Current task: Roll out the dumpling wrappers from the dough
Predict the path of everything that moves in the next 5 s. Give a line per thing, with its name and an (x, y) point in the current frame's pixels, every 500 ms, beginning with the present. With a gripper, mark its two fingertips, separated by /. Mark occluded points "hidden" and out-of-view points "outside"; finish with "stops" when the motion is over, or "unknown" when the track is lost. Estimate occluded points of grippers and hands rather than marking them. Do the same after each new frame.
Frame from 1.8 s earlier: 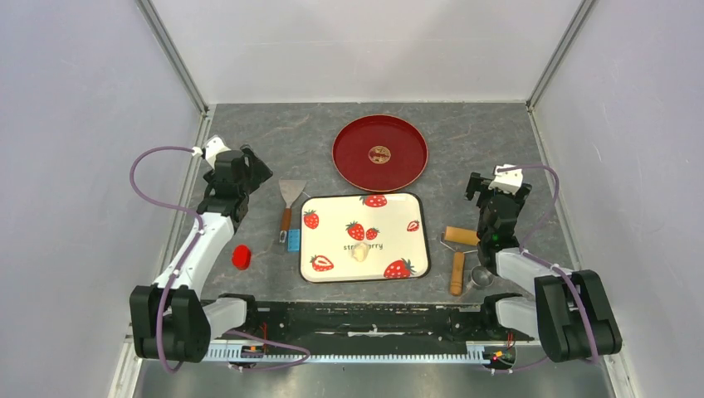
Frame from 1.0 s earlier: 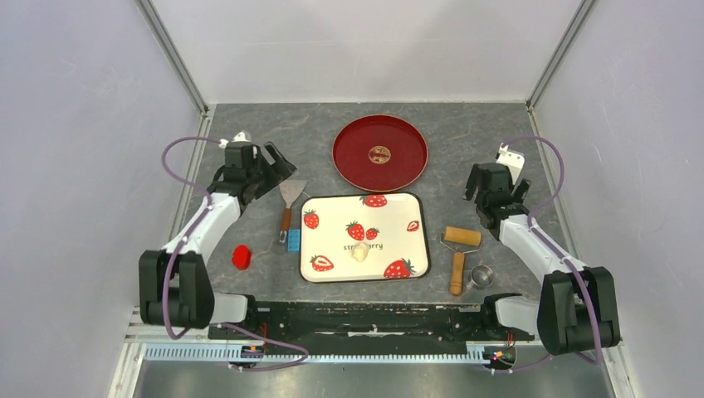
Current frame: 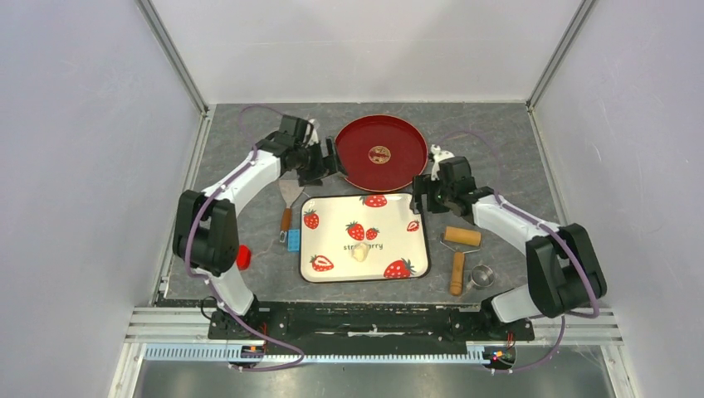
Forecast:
white strawberry tray: (364, 237) (370, 237) (377, 237) stops
pale dough lump: (360, 252) (366, 251) (372, 251) stops
wooden dough roller: (460, 256) (460, 256) (460, 256) (460, 256) (460, 257) (462, 258) (464, 259) (464, 259) (464, 259) (459, 254) (444, 208)
robot's left gripper: (324, 183)/(346, 174) (305, 196)/(325, 184) (307, 195)/(326, 183) (308, 195)/(327, 184) (309, 196)/(328, 185) (310, 196)/(329, 185) (312, 197)/(331, 186) (331, 180)/(349, 172) (332, 181)/(350, 173) (333, 177)/(351, 169) (335, 166)/(354, 168)
robot's right gripper: (412, 205)/(437, 202) (417, 219)/(435, 215) (428, 217)/(434, 215) (437, 215)/(437, 215) (437, 216)/(437, 216) (440, 223)/(442, 223) (437, 215)/(460, 214) (446, 254)/(465, 256) (454, 273)/(469, 274) (457, 270)/(465, 270) (446, 196)/(454, 196)

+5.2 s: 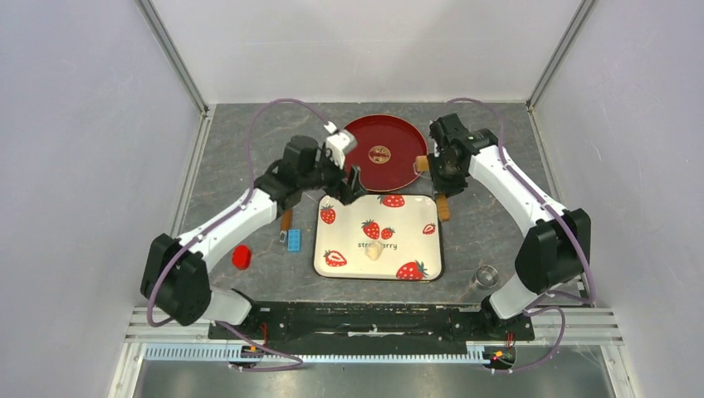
wooden dough roller: (437, 185) (424, 199) (411, 214) (404, 223) (402, 220) (395, 216) (379, 207) (359, 165) (359, 163) (364, 169) (364, 172)
robot's left gripper: (349, 176)/(366, 191) (376, 190)/(380, 221) (393, 203)/(391, 229) (394, 205)/(393, 221) (394, 202)/(392, 213) (384, 198)/(385, 210) (360, 198)/(364, 208) (349, 176)/(349, 176) (350, 175)/(350, 175) (354, 178)/(354, 178) (353, 180)/(353, 180)
robot's right gripper: (435, 197)/(443, 196) (407, 225)/(414, 224) (402, 233)/(409, 232) (404, 238)/(411, 237) (404, 232)/(411, 231) (396, 220)/(410, 218) (392, 189)/(419, 193) (381, 175)/(402, 186) (389, 157)/(406, 170) (384, 147)/(401, 160) (365, 169)/(380, 180)

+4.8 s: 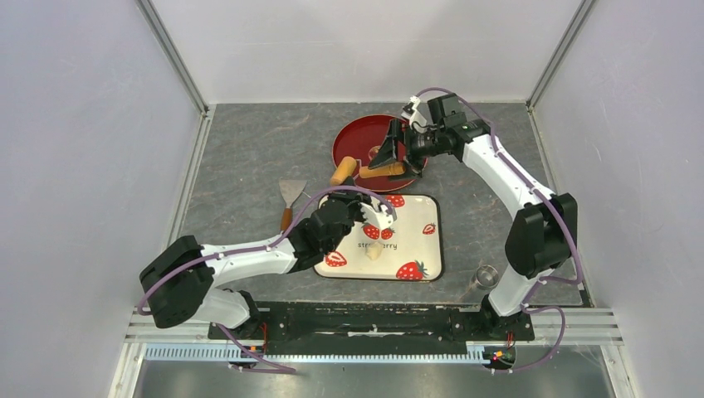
wooden dough roller: (364, 171) (363, 173) (361, 176) (372, 173) (385, 169) (386, 174) (379, 176) (371, 178) (366, 178) (365, 175) (364, 172)
robot's left gripper: (353, 178)/(353, 178) (352, 181)/(352, 181) (350, 181)/(350, 181) (348, 170)/(359, 193) (348, 169)/(370, 177) (363, 184)/(378, 187) (369, 187)/(383, 192) (370, 192)/(370, 192) (353, 189)/(353, 189) (349, 185)/(349, 185) (348, 183)/(348, 183)
robot's right gripper: (370, 166)/(387, 177) (366, 175)/(378, 184) (369, 174)/(375, 179) (376, 175)/(382, 178) (386, 171)/(392, 172) (388, 174)/(394, 175) (388, 172)/(393, 173) (383, 169)/(396, 173) (380, 162)/(398, 170) (372, 179)/(384, 187) (373, 175)/(380, 184)

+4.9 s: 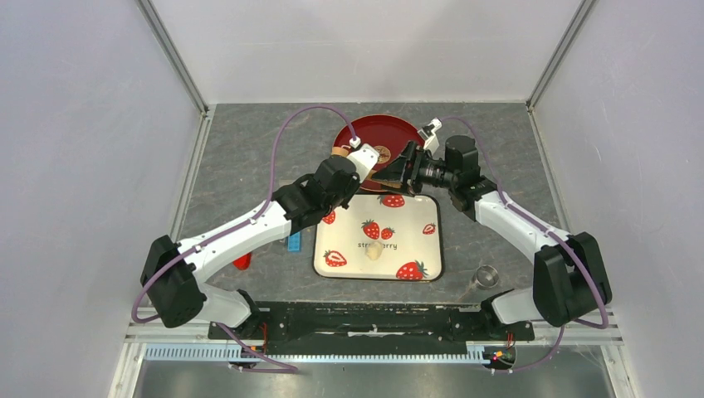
wooden dough roller: (364, 171) (363, 172) (363, 173) (363, 174) (362, 174) (370, 182) (380, 193) (380, 231) (393, 233) (385, 238) (375, 243)
robot's left gripper: (348, 183)/(348, 183) (348, 183)/(348, 183) (346, 185)/(346, 185) (346, 187)/(346, 187) (346, 187)/(346, 187) (346, 183)/(370, 195) (324, 182)/(342, 175) (315, 230)/(334, 222) (317, 234)/(326, 230) (320, 236)/(320, 236) (320, 236)/(321, 236)
robot's right gripper: (373, 176)/(381, 185) (372, 172)/(378, 179) (368, 177)/(373, 182) (368, 173)/(372, 178) (367, 175)/(369, 178) (370, 180)/(374, 182) (388, 189)/(394, 189) (390, 224)/(395, 222) (399, 228)/(405, 226) (390, 203)/(397, 200) (374, 232)/(380, 227)

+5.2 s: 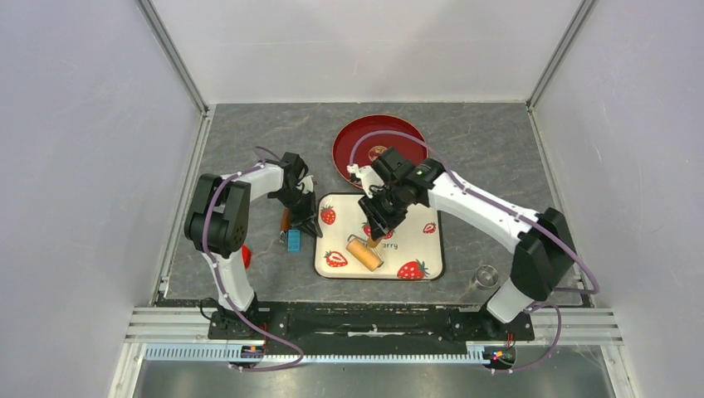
wooden dough roller: (370, 245) (373, 207) (373, 196) (387, 223) (385, 225) stops
robot's right gripper: (374, 236)/(380, 231) (369, 198)/(376, 192) (371, 184)/(378, 179) (385, 209)/(393, 206) (384, 217)/(393, 215) (383, 213)/(392, 211) (381, 217)/(389, 214) (383, 217)/(391, 214) stops

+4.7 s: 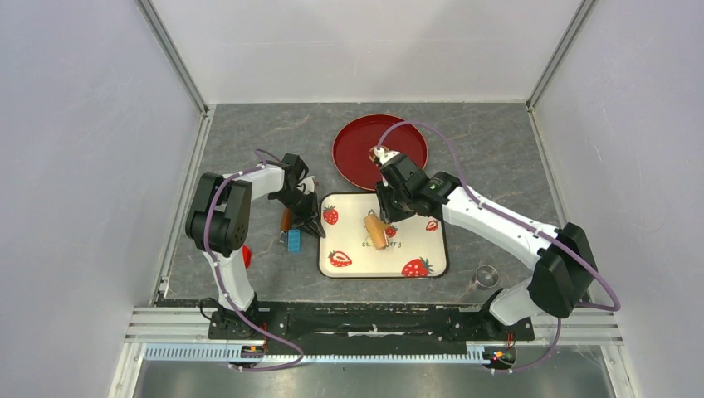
robot's right gripper: (386, 219)/(394, 216) (387, 220)/(395, 217) (386, 218)/(394, 215) (384, 217)/(391, 213) (380, 215)/(388, 212) (377, 216)/(385, 212) (375, 218)/(382, 213) (372, 218)/(379, 214) stops

